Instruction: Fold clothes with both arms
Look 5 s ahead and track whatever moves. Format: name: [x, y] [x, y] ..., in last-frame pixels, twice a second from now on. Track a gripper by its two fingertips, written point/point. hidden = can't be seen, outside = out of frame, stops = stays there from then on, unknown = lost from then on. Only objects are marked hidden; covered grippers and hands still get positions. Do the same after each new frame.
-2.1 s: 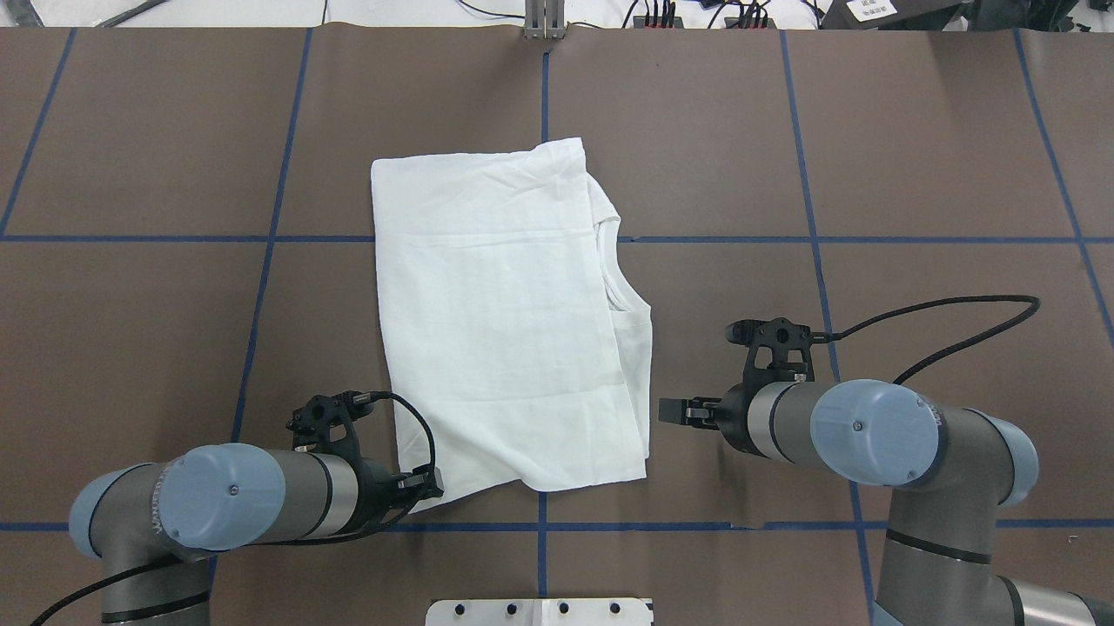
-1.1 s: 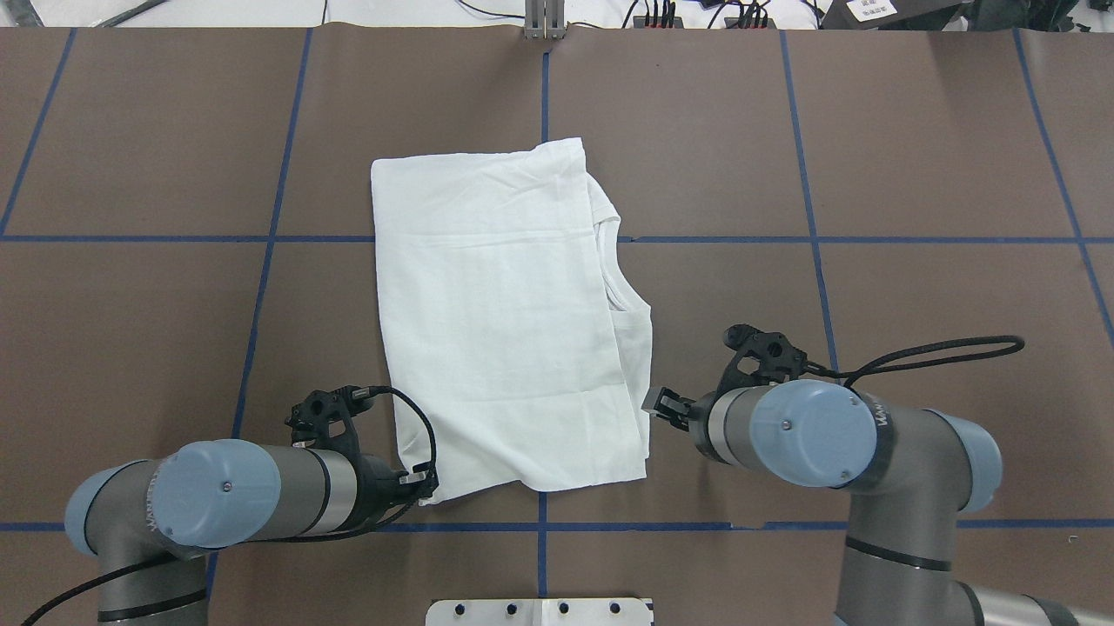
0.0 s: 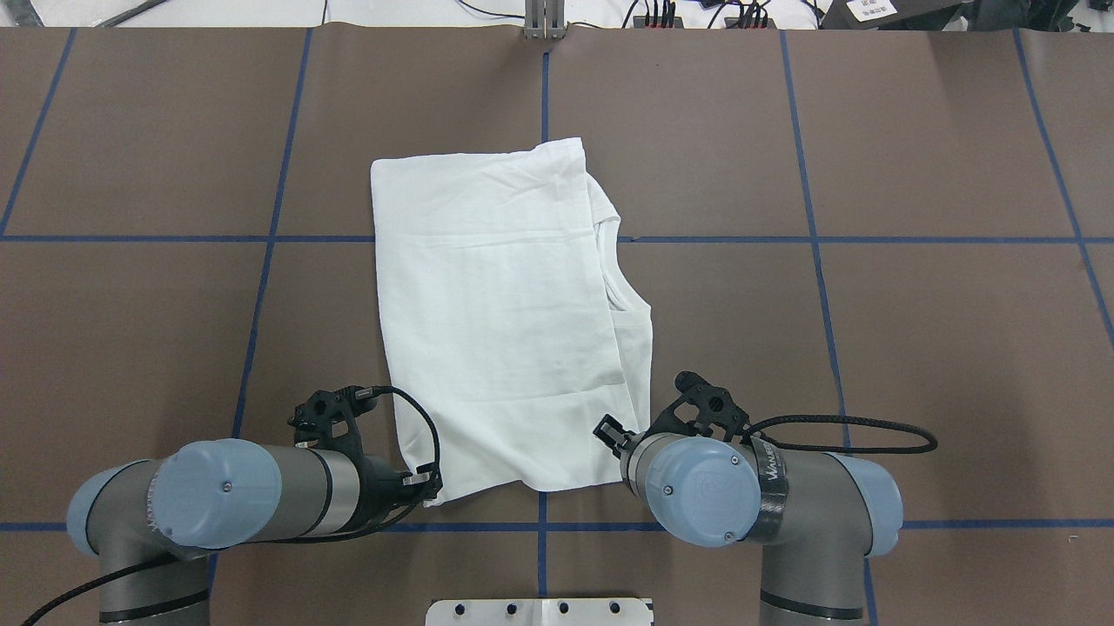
white sleeveless shirt: [507, 323] [507, 323] [507, 323] [507, 323] [509, 324] [515, 347] [527, 395] [524, 370] [520, 344] [518, 328] [516, 317]
robot's left gripper: [431, 489]/[433, 489] [434, 489]/[436, 489] [435, 489]/[436, 489] [435, 489]/[436, 489] [437, 489]/[438, 489] [432, 516]/[433, 515] [422, 513]/[423, 513] [421, 389]/[423, 389] [406, 329]/[407, 329] [400, 283]/[401, 282] [397, 256]/[399, 255]
robot's right gripper: [612, 440]/[656, 474] [607, 440]/[649, 473] [607, 441]/[646, 471] [623, 444]/[629, 449] [626, 436]/[632, 440] [639, 469]/[645, 474] [659, 476]/[666, 481] [628, 370]/[635, 374] [589, 285]/[596, 288] [589, 249]/[595, 252] [580, 232]/[586, 235]

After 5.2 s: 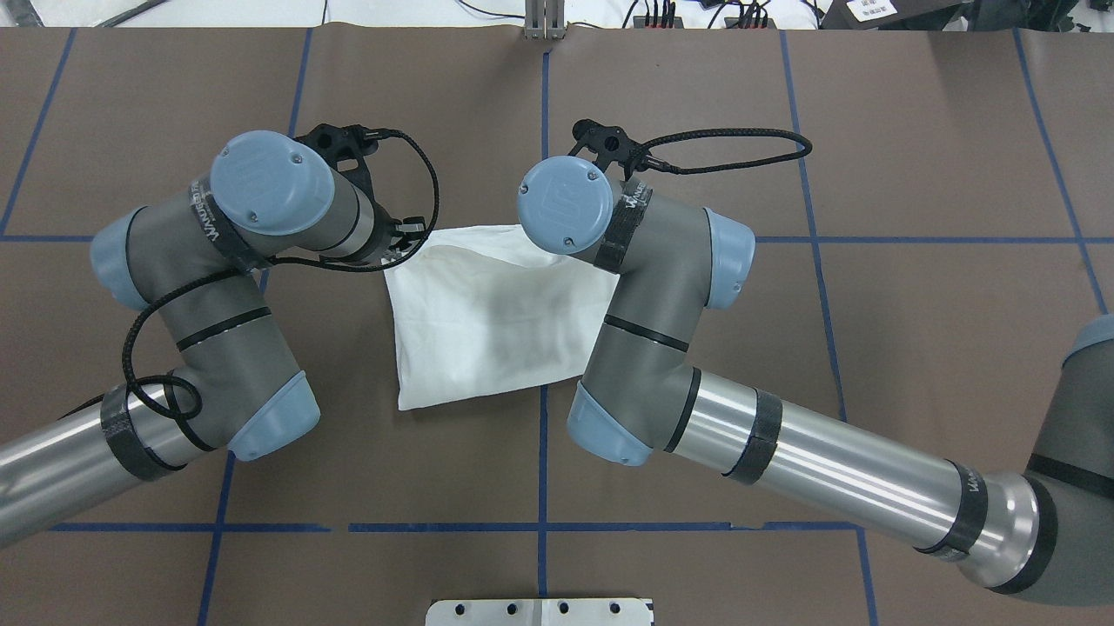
robot's left gripper: [395, 251]/[397, 251] [395, 239]/[396, 239] [380, 237]/[422, 233] [346, 236]/[411, 240] [338, 230]/[403, 235] [334, 227]/[400, 231] [333, 229]/[398, 234] [336, 242]/[401, 247] [353, 257]/[417, 262] [354, 241]/[416, 245] [320, 170]/[382, 174]
robot's right gripper: [580, 229]/[585, 232] [585, 223]/[591, 225] [567, 209]/[607, 227] [541, 242]/[601, 264] [527, 283]/[589, 291] [529, 221]/[588, 227] [537, 155]/[595, 164] [541, 133]/[601, 139] [589, 142]/[653, 143] [598, 146]/[662, 147] [600, 148]/[665, 149]

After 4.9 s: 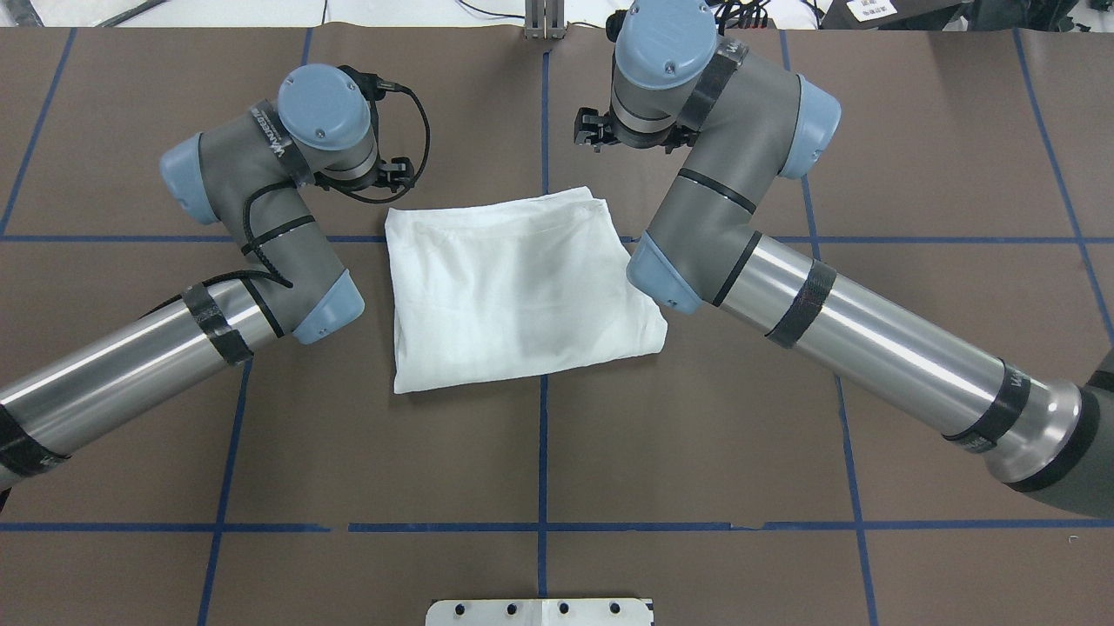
robot's left gripper: [329, 182]/[391, 186] [301, 138]/[365, 146] [211, 132]/[278, 151] [15, 103]/[84, 142] outside outside outside outside stops
robot's right gripper: [599, 148]/[663, 148] [614, 146]/[679, 147] [750, 127]/[817, 117] [1034, 154]/[1094, 128] outside outside stops

